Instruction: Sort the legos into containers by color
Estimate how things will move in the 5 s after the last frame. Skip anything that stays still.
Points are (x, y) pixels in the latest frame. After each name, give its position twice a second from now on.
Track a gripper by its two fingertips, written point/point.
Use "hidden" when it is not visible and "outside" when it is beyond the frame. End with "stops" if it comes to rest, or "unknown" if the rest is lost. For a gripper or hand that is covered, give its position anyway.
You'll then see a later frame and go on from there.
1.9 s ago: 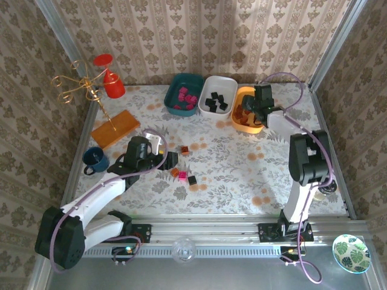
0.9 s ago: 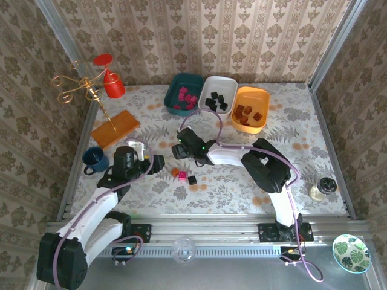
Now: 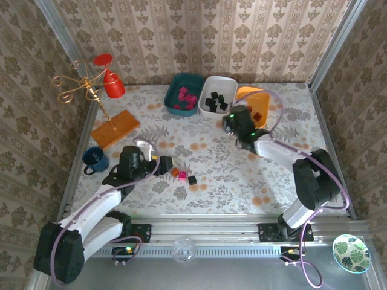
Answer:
brown lego brick: (175, 172) hidden (175, 172) hidden hidden hidden hidden hidden (248, 98) stops
robot's left gripper: (158, 157)/(171, 159) (186, 154)/(199, 159) (162, 153)/(176, 155) (136, 161)/(150, 157) (135, 162)/(149, 158) (136, 162)/(150, 158) (157, 162)/(170, 162) (178, 160)/(192, 163) (174, 165)/(189, 169) (173, 181)/(185, 185) (177, 180)/(187, 183)
robot's right gripper: (226, 120)/(232, 120) (251, 97)/(259, 100) (223, 115)/(237, 115) (174, 175)/(186, 163) (170, 175)/(179, 166) (174, 169)/(179, 164) (233, 117)/(239, 117) (250, 91)/(257, 94) (239, 105)/(253, 108) (236, 127)/(252, 129) (235, 129)/(252, 131)

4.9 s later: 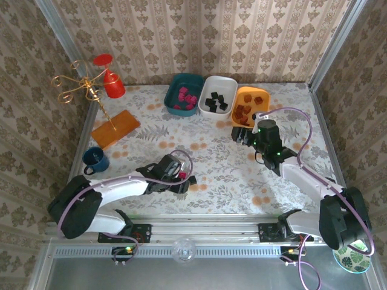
pink lego brick: (182, 176) hidden hidden hidden (182, 98) stops
robot's left gripper: (176, 181)/(186, 185) (180, 175)/(188, 178) (176, 154)/(182, 155) (171, 101)/(178, 101) (169, 101)/(181, 100) (153, 135)/(166, 135) (148, 141)/(162, 140) (149, 142)/(163, 141) (155, 141)/(168, 141) (154, 142)/(168, 143) (140, 141)/(157, 140)
robot's right gripper: (235, 129)/(252, 130) (235, 131)/(252, 132) (220, 145)/(235, 143) (207, 155)/(220, 149) (202, 168)/(217, 162) (185, 178)/(201, 171) (192, 177)/(203, 172) (199, 170)/(205, 168) (218, 112)/(224, 112) (216, 91)/(227, 94) (228, 107)/(248, 106)

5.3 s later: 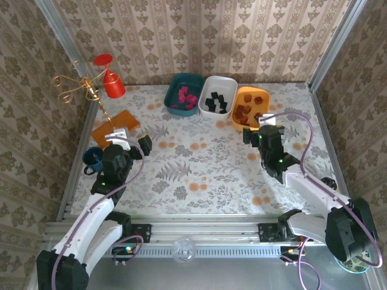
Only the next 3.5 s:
robot's left gripper: (125, 138)/(145, 135) (108, 143)/(131, 140) (114, 141)/(135, 139) (117, 137)/(138, 137) stops
robot's right gripper: (250, 127)/(273, 126) (274, 132)/(298, 136) (268, 137)/(291, 139) (262, 135)/(284, 136) stops

